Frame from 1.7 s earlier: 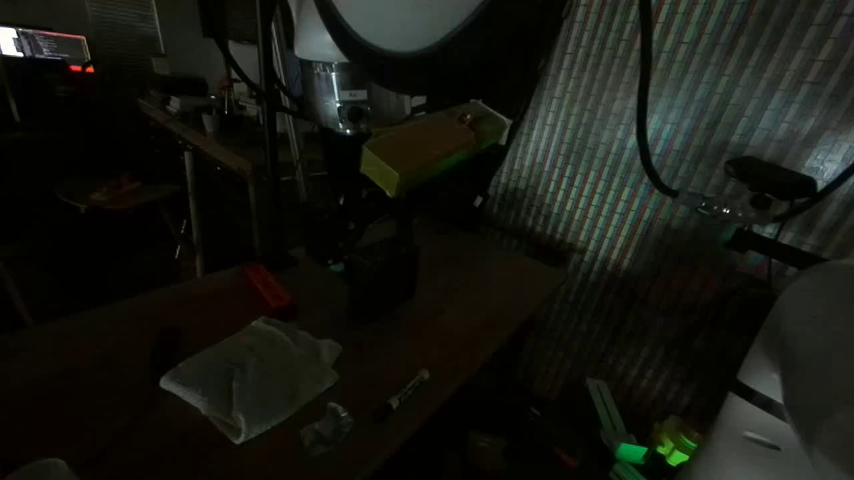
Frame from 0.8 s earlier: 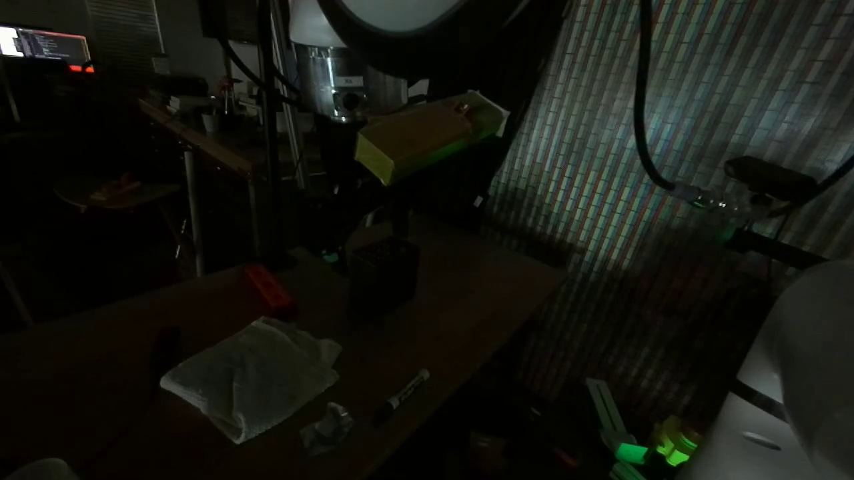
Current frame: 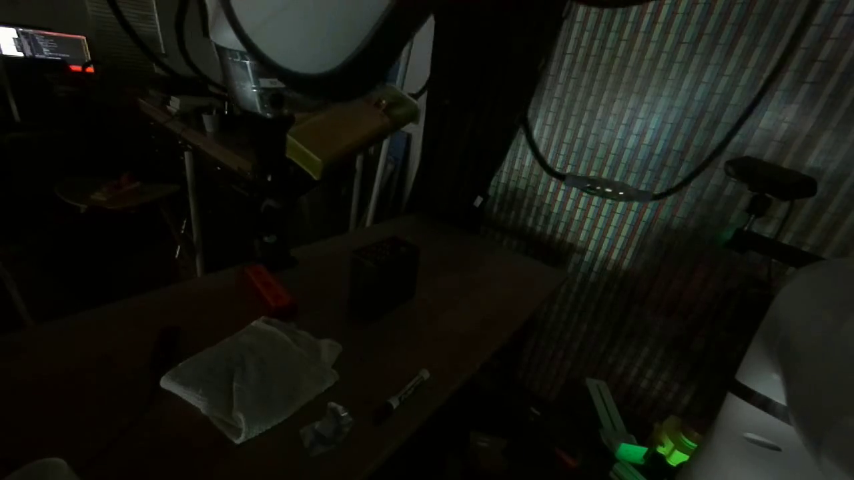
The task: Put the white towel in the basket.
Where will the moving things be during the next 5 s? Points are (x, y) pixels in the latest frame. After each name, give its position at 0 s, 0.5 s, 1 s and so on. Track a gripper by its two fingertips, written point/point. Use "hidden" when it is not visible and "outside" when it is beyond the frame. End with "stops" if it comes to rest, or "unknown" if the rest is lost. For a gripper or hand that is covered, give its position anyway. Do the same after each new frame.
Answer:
white towel: (252, 377) (252, 377) (252, 377) (252, 377) (247, 383) (241, 388) (245, 366) (267, 332) (325, 279) (371, 246) (385, 243)
gripper: (332, 210)/(283, 247) (271, 250)/(225, 281) (250, 315)/(202, 345) (262, 346)/(220, 381) (261, 359)/(227, 390) (236, 378)/(223, 390) (237, 368)/(229, 374) (266, 309)/(260, 314) (323, 261)/(317, 265) (385, 221)/(380, 224) (391, 232)/(386, 235)

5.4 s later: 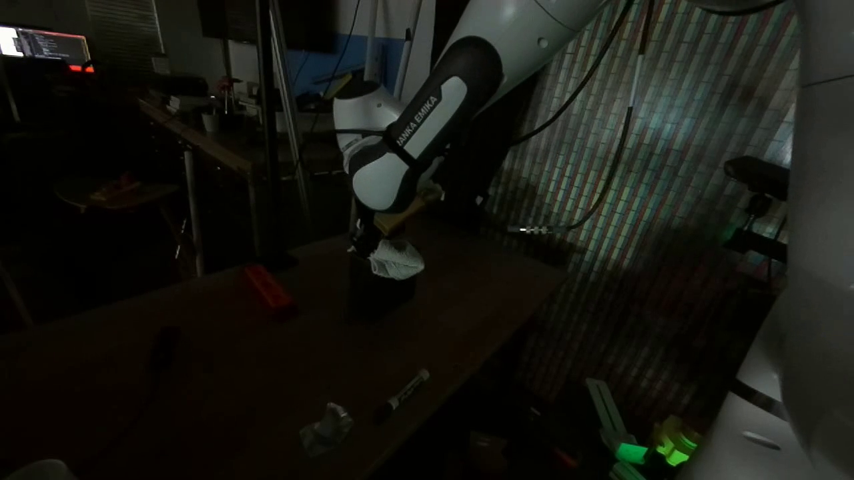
white towel: (384, 256) (378, 258) (371, 257) (350, 261) (320, 268) (315, 260) (315, 260) (315, 260) (315, 261) (311, 261) (304, 264)
black basket: (382, 280) (375, 282) (368, 285) (345, 291) (314, 299) (311, 299) (311, 299) (311, 299) (311, 299) (309, 299) (304, 301)
gripper: (386, 253)/(382, 256) (383, 258)/(378, 262) (378, 268)/(374, 272) (363, 269)/(360, 272) (325, 246)/(306, 264) (288, 229)/(248, 259) (290, 223)/(266, 242) (312, 216)/(312, 217) (313, 230)/(312, 230) (308, 251)/(307, 252) (306, 263)/(306, 263)

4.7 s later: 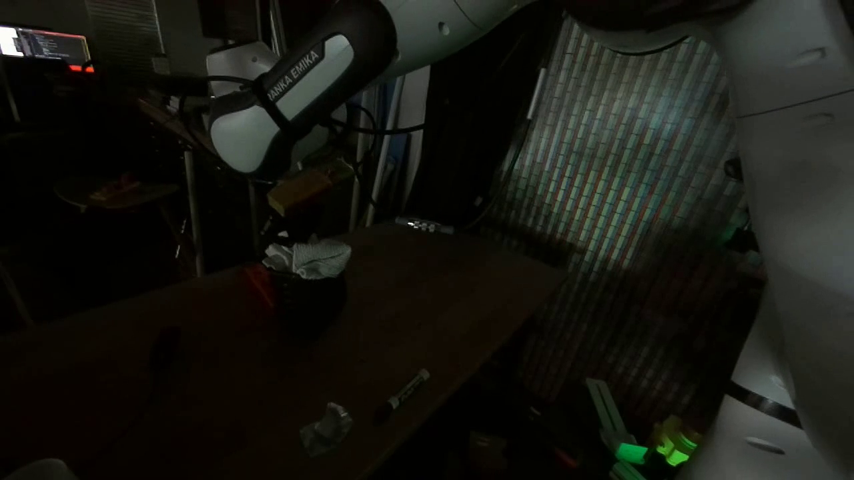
white towel: (308, 261) (300, 268) (292, 283) (286, 289) (281, 293) stops
black basket: (308, 299) (301, 303) (292, 309) (287, 312) stops
gripper: (307, 254)/(307, 254) (304, 275)/(304, 275) (302, 300)/(302, 300) (296, 313)/(296, 313) (292, 314)/(292, 315) (285, 287)/(285, 287) (291, 253)/(290, 253) (286, 259)/(286, 259) (281, 273)/(281, 273) (287, 283)/(287, 283) (283, 285)/(282, 285)

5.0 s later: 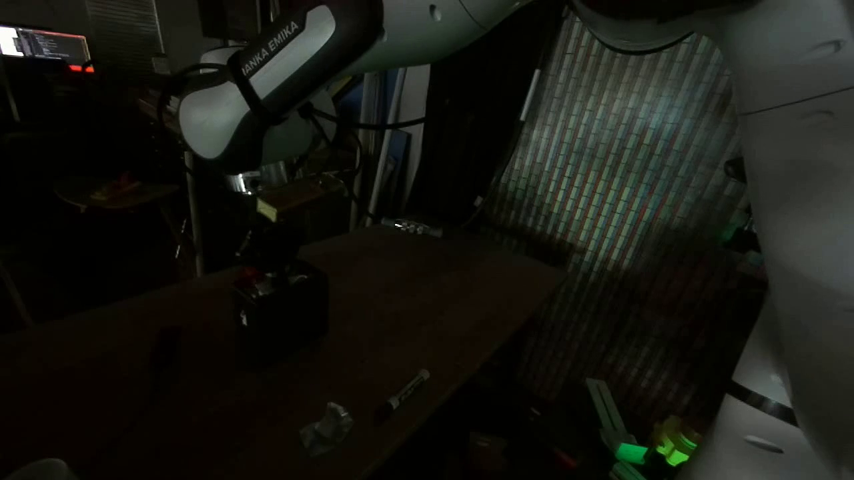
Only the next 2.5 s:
white towel: (280, 296) (279, 307) (275, 312) stops
gripper: (283, 285)/(282, 285) (283, 304)/(282, 304) (284, 318)/(284, 318) (282, 309)/(281, 309) (265, 259)/(265, 259) (254, 239)/(253, 240)

